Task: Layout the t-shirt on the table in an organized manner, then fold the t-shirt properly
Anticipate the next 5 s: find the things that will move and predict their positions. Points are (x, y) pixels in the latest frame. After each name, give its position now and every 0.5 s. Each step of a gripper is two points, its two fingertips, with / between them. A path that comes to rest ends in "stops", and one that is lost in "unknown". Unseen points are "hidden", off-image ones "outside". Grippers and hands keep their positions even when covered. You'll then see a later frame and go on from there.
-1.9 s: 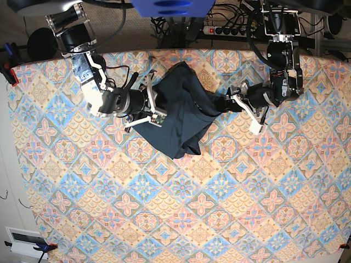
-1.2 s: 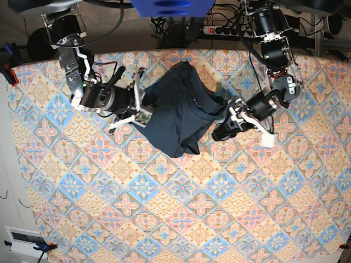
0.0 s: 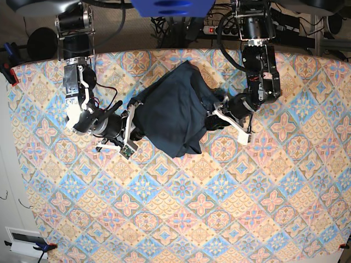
dark navy t-shirt: (174, 110) (175, 109) (177, 108) (178, 108) (178, 107) (177, 111) (176, 116) (176, 116) (176, 116) (176, 121) (173, 132)
robot's left gripper: (211, 122)/(205, 123) (212, 114)/(207, 115) (234, 117)/(228, 117) (207, 100)/(203, 101) (197, 74)/(197, 74) (217, 95)/(217, 95) (222, 130)/(222, 130) (224, 97)/(224, 97) (205, 84)/(205, 84) (205, 93)/(205, 93) (213, 119)/(213, 119)
robot's right gripper: (139, 128)/(138, 130) (155, 114)/(153, 116) (130, 126)/(128, 127) (156, 142)/(154, 144) (171, 141)/(169, 143) (169, 131)/(169, 132) (133, 126)/(132, 128) (141, 163)/(140, 165) (150, 152)/(149, 153) (151, 149)/(150, 150) (129, 125)/(128, 127)

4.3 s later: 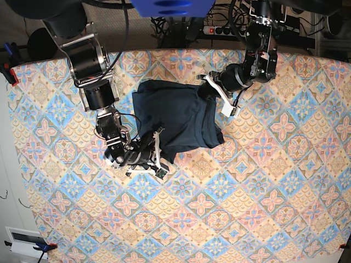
dark navy t-shirt: (177, 117) (174, 127) (172, 138) (154, 144) (147, 141) (147, 141) (147, 142) (111, 142) (93, 142) stops
robot's left gripper: (202, 89)/(202, 89) (211, 109)/(211, 109) (211, 139)/(211, 139) (170, 158)/(170, 158) (225, 142)/(225, 142) (255, 108)/(255, 108) (255, 109)/(255, 109) (255, 111)/(255, 111) (255, 112)/(255, 112) (254, 101)/(254, 101) (280, 55)/(280, 55)
robot's right gripper: (155, 148)/(154, 150) (127, 135)/(126, 136) (122, 121)/(120, 123) (123, 109)/(122, 111) (150, 124)/(149, 126) (175, 145)/(173, 146) (187, 140)/(185, 141) (142, 147)/(141, 147) (124, 153)/(123, 153) (104, 106)/(103, 106) (70, 51)/(70, 51)

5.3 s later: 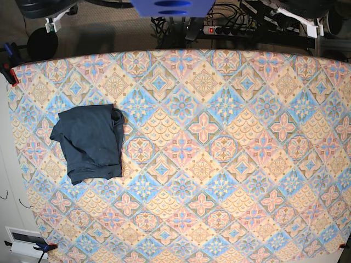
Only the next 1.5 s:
robot's left gripper: (278, 20)/(278, 20) (249, 1)/(249, 1) (229, 10)/(229, 10) (205, 19)/(205, 19)
robot's right gripper: (76, 5)/(76, 5) outside (117, 6)/(116, 6) (122, 18)/(122, 18)

